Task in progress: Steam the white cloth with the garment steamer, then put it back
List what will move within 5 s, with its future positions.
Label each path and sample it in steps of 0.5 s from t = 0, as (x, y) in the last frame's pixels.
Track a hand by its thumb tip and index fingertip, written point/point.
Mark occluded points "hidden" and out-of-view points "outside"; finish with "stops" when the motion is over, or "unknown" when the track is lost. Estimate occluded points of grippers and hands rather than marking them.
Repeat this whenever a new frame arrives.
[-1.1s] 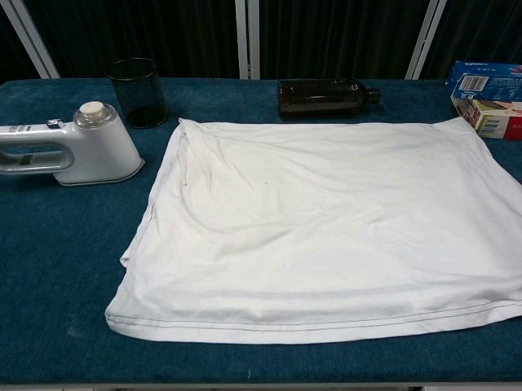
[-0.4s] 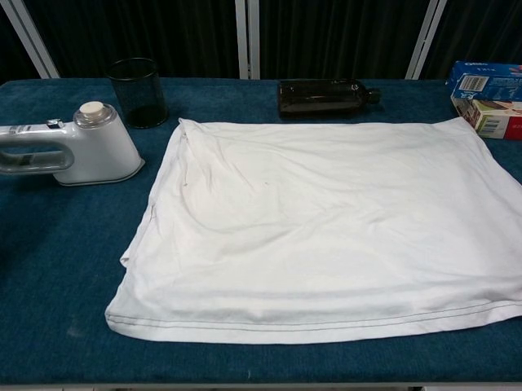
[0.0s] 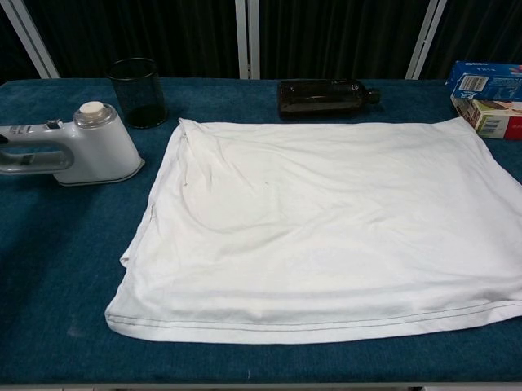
white handheld garment steamer: (77, 148) (77, 148) (77, 148) (76, 156) (70, 156) (71, 156) (65, 149) (117, 99) (215, 146) (238, 167) (211, 149)
left robot hand: (7, 141)/(8, 110) (47, 163)/(64, 121) (60, 175)/(63, 132) (64, 186)/(60, 143) (57, 194)/(47, 151) (54, 187)/(44, 149) (49, 179)/(42, 142) (107, 139)/(86, 99) (196, 178)/(197, 135) (221, 193)/(228, 154) (201, 175)/(200, 140)
right robot hand: outside outside outside outside outside outside outside outside (507, 221)/(458, 215) (497, 232)/(452, 227) (499, 232)/(454, 225)

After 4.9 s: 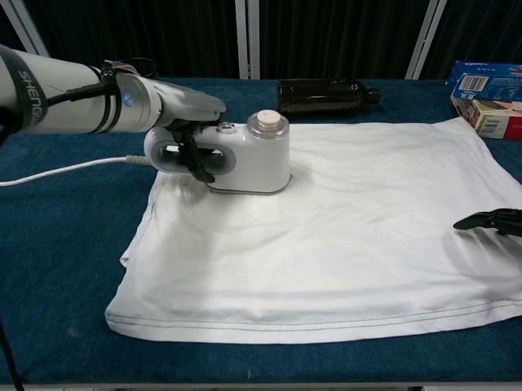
white handheld garment steamer: (225, 155) (155, 126) (232, 146) (264, 178) (219, 150) (186, 124) (232, 185) (170, 184) (101, 154) (65, 153) (65, 153)
left robot hand: (214, 181)/(215, 146) (151, 154)/(141, 119) (234, 169)/(220, 134) (265, 200)/(254, 165) (226, 171)/(204, 140) (196, 145)/(170, 114) (235, 206)/(222, 173) (175, 209)/(155, 173) (108, 170)/(80, 142) (62, 160)/(51, 134) (8, 127)/(0, 98)
right robot hand: (498, 233)/(454, 226) (500, 226)/(455, 218) (501, 226)/(456, 217) (500, 227)/(456, 218) (498, 224)/(453, 216) (498, 221)/(453, 213) (501, 221)/(456, 213) (498, 219)/(453, 211) (515, 186)/(477, 174) outside outside

